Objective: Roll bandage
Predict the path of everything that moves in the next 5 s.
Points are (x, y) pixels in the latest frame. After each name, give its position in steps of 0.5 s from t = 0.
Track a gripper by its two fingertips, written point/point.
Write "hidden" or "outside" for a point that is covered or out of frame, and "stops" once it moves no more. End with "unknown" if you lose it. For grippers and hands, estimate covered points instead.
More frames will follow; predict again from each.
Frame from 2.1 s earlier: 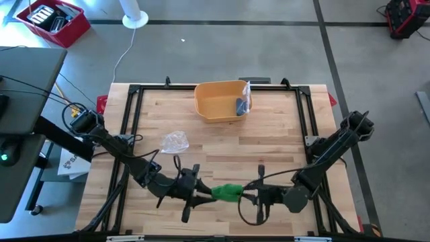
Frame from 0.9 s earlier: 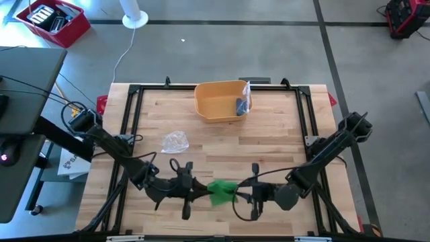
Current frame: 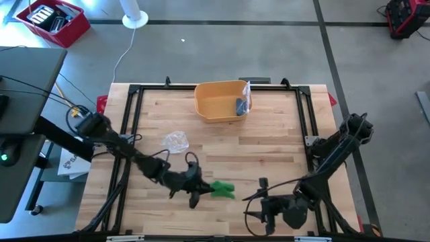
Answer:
green bandage: (222, 190) (224, 185) (224, 178) (223, 177) (222, 176) (222, 173) (227, 166) (231, 169) (229, 188) (232, 196) (228, 186)
robot's left gripper: (214, 189)/(214, 189) (222, 182)/(223, 183) (220, 173)/(220, 173) (219, 172)/(219, 173) (214, 182)/(214, 187) (214, 181)/(214, 187) (214, 182)/(214, 182) (214, 185)/(214, 185) (218, 181)/(218, 181) (226, 172)/(226, 172) (220, 168)/(220, 168)
robot's right gripper: (243, 212)/(242, 201) (237, 212)/(234, 203) (228, 190)/(226, 182) (229, 188)/(229, 188) (227, 188)/(227, 188) (225, 169)/(225, 169) (236, 154)/(236, 154) (244, 145)/(244, 145) (232, 212)/(232, 212) (235, 236)/(235, 236) (231, 205)/(230, 203)

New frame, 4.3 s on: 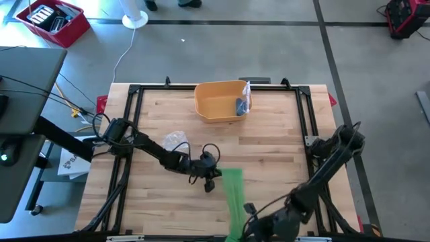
green bandage: (233, 200) (230, 190) (226, 181) (222, 171) (221, 177) (221, 183) (221, 188) (223, 185) (225, 188) (225, 195) (223, 194)
robot's left gripper: (222, 173)/(222, 173) (224, 165)/(224, 165) (216, 170)/(216, 170) (213, 173)/(213, 173) (212, 177)/(212, 177) (213, 182)/(213, 182) (214, 183)/(212, 190) (218, 182)/(215, 194) (221, 182)/(220, 188) (219, 192)/(219, 194) (216, 192)/(215, 200)
robot's right gripper: outside (231, 215)/(230, 214) (238, 216)/(236, 207) (244, 198)/(244, 188) (233, 183)/(235, 174) (229, 187)/(229, 180) (228, 184)/(228, 183) (231, 181)/(231, 180) (230, 189)/(230, 188) (229, 201)/(228, 197) (229, 196)/(229, 195)

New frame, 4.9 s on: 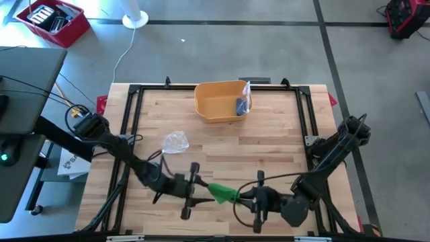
green bandage: (223, 193) (222, 197) (221, 201) (220, 204) (219, 204) (220, 203) (221, 201) (223, 200) (220, 180) (222, 176) (224, 178)
robot's left gripper: (218, 191)/(216, 200) (214, 204)/(214, 204) (215, 200)/(213, 208) (213, 207)/(213, 207) (216, 199)/(214, 208) (212, 207)/(212, 208) (213, 204)/(211, 213) (214, 202)/(214, 202) (213, 178)/(213, 179) (218, 177)/(218, 177) (218, 178)/(218, 178)
robot's right gripper: (230, 194)/(230, 194) (229, 207)/(228, 199) (229, 199)/(229, 199) (228, 213)/(228, 204) (230, 200)/(230, 199) (227, 215)/(226, 206) (227, 204)/(227, 204) (232, 201)/(232, 200) (243, 190)/(245, 182) (222, 187)/(221, 180) (223, 171)/(223, 171)

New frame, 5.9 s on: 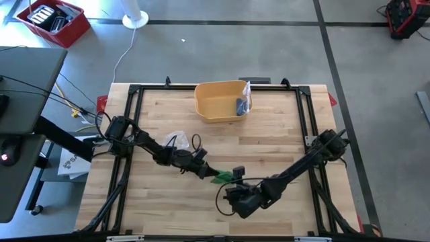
green bandage: (224, 178) (226, 180) (227, 182) (228, 184) (229, 186) (231, 199) (232, 203) stops
robot's left gripper: (217, 174)/(217, 174) (217, 173)/(218, 173) (214, 185)/(214, 187) (216, 186)/(216, 191) (215, 199)/(213, 205) (222, 194)/(222, 204) (224, 196)/(224, 205) (227, 191)/(227, 200) (227, 194)/(227, 204) stops
robot's right gripper: (225, 189)/(225, 181) (223, 176)/(223, 174) (231, 186)/(231, 186) (230, 185)/(230, 185) (233, 192)/(233, 192) (233, 201)/(233, 201) (233, 201)/(233, 201) (230, 193)/(230, 193) (232, 194)/(232, 194) (230, 192)/(230, 192) (229, 194)/(229, 194)

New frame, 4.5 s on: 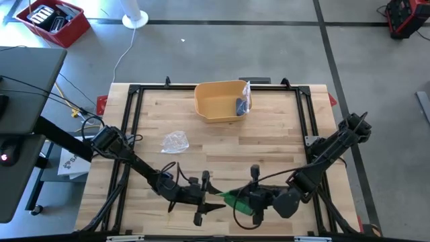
green bandage: (236, 202) (234, 204) (233, 206) (234, 208) (235, 208) (234, 206) (235, 207) (238, 205) (241, 203) (238, 207) (230, 195)
robot's left gripper: (227, 196)/(226, 206) (227, 195)/(226, 205) (226, 196)/(225, 206) (222, 194)/(220, 205) (219, 204)/(218, 214) (223, 200)/(224, 209) (220, 205)/(221, 213) (226, 203)/(226, 211) (234, 204)/(234, 208) (226, 223)/(226, 223) (225, 199)/(225, 199)
robot's right gripper: (230, 192)/(230, 192) (229, 194)/(229, 194) (232, 199)/(232, 199) (241, 209)/(241, 209) (242, 209)/(242, 209) (240, 208)/(240, 208) (239, 208)/(239, 208) (239, 208)/(239, 208) (237, 204)/(237, 204) (253, 171)/(253, 171) (244, 188)/(244, 187)

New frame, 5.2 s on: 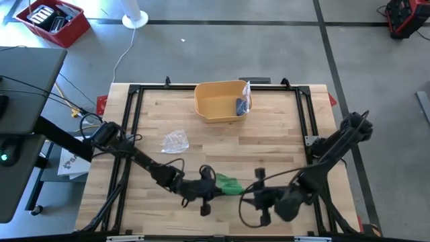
green bandage: (228, 185) (231, 188) (227, 191) (225, 201) (225, 196) (229, 184) (227, 183) (221, 180) (220, 179) (221, 177) (223, 173)
robot's left gripper: (225, 193)/(225, 193) (225, 191)/(225, 191) (226, 192)/(226, 194) (223, 203)/(221, 211) (220, 199)/(220, 200) (223, 184)/(223, 184) (218, 183)/(218, 183) (216, 178)/(216, 178) (216, 177)/(216, 177) (205, 179)/(206, 184) (170, 148)/(173, 154)
robot's right gripper: (240, 198)/(240, 194) (230, 198)/(230, 186) (228, 191)/(229, 188) (225, 206)/(224, 201) (224, 208)/(222, 202) (235, 186)/(235, 180) (240, 187)/(239, 181) (227, 185)/(226, 176) (221, 179)/(220, 168) (231, 188)/(230, 186) (231, 168)/(230, 166)

